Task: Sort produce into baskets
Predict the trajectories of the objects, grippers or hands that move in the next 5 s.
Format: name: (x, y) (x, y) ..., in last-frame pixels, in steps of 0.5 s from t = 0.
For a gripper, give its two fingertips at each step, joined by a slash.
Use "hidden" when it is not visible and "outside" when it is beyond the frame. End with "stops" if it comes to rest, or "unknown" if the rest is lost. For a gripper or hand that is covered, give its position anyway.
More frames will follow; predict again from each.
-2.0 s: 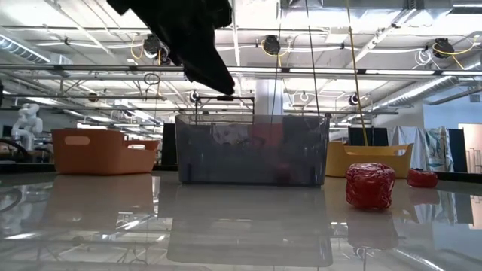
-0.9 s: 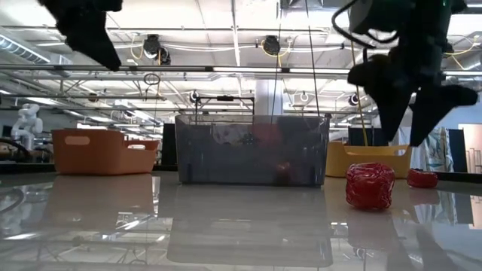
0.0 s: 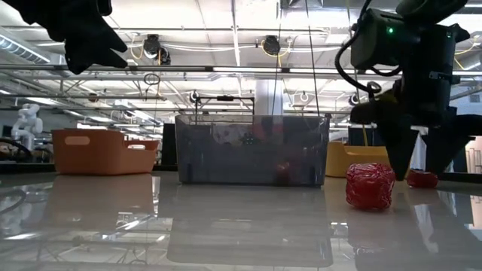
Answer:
small red pepper: (423, 178) (425, 179) (383, 149) (297, 78) (260, 103) (248, 171) (252, 174) stops
robot's left gripper: (126, 63)/(125, 47) (125, 63)/(123, 46) (124, 63)/(122, 46) (124, 62)/(122, 46) (124, 62)/(122, 46) (124, 62)/(121, 47) (119, 69)/(114, 54) (121, 71)/(118, 57) (128, 68)/(129, 54) (130, 64)/(132, 49) (128, 68)/(129, 54)
robot's right gripper: (399, 180)/(429, 183) (414, 187)/(431, 187) (377, 158)/(385, 160) (287, 71)/(293, 75) (251, 89)/(258, 94) (243, 85)/(257, 96) (263, 112)/(274, 119) (291, 134)/(301, 137) (284, 145)/(290, 146) (292, 164)/(299, 162) (290, 172)/(297, 169)

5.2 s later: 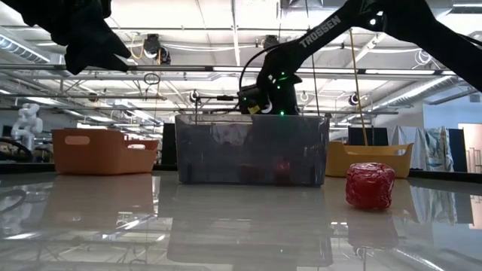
small red pepper: hidden hidden hidden (258, 98) (265, 143) (270, 172) stops
wrinkled red bell pepper: (370, 186) (370, 186) (370, 186) (370, 186) (370, 186) (367, 185) (363, 182) (364, 183) (367, 187) (357, 188) (332, 186)
robot's left gripper: (128, 68)/(129, 54) (125, 71)/(126, 58) (118, 75)/(116, 62) (102, 79)/(91, 67) (104, 72)/(89, 60) (104, 74)/(88, 62) (105, 70)/(90, 58) (116, 49)/(99, 34) stops
robot's right gripper: (293, 174)/(299, 171) (300, 176)/(303, 175) (280, 142)/(283, 141) (257, 108)/(264, 109) (251, 103)/(265, 104) (247, 87)/(282, 95) (314, 87)/(379, 92) (320, 180)/(391, 177) (332, 187)/(410, 183) (317, 201)/(382, 198) (310, 193)/(346, 191)

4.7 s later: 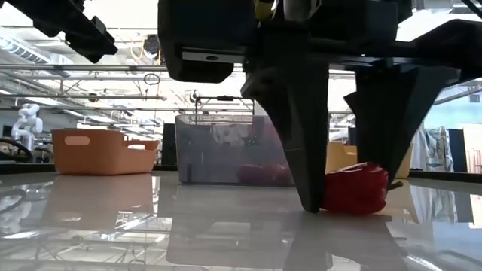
wrinkled red bell pepper: (352, 189) (319, 183) (286, 178) (252, 172) (249, 174) stops
robot's left gripper: (115, 49)/(98, 34) (115, 50)/(99, 34) (116, 50)/(101, 34) (117, 51)/(102, 35) (124, 54)/(113, 40) (132, 57)/(125, 44) (180, 28)/(181, 10) (198, 48)/(202, 27) (201, 46)/(205, 24) (195, 11)/outside (159, 2)/outside
robot's right gripper: (321, 202)/(372, 200) (270, 160)/(302, 162) (243, 97)/(258, 99) (239, 110)/(258, 111) (255, 88)/(280, 93) (400, 72)/(411, 76) outside outside outside outside (348, 86)/(355, 97)

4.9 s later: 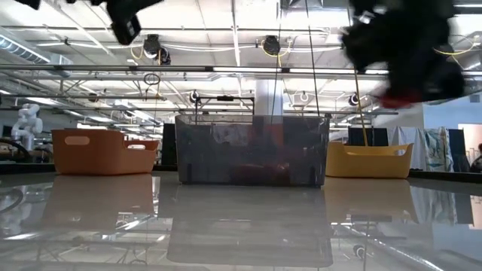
small red pepper: (398, 99) (290, 94) (286, 160) (284, 166) (282, 173) stops
robot's left gripper: outside (151, 10)/outside (150, 14)/outside (153, 15)/outside outside outside (102, 1)/outside (120, 36)/(115, 17) (124, 51)/(118, 31) (124, 69)/(118, 51) (122, 67)/(115, 50)
robot's right gripper: (400, 102)/(406, 111) (281, 90)/(288, 99) (275, 96)/(286, 110) (251, 42)/(259, 62) outside/(268, 9) (303, 11)/(306, 24) (334, 44)/(334, 61) (366, 63)/(362, 82) (381, 73)/(376, 91) (380, 78)/(375, 93) (373, 69)/(372, 69)

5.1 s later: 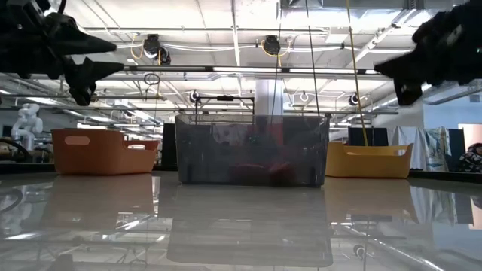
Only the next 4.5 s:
robot's right gripper: (373, 67)/(373, 67) (373, 86)/(373, 86) stops

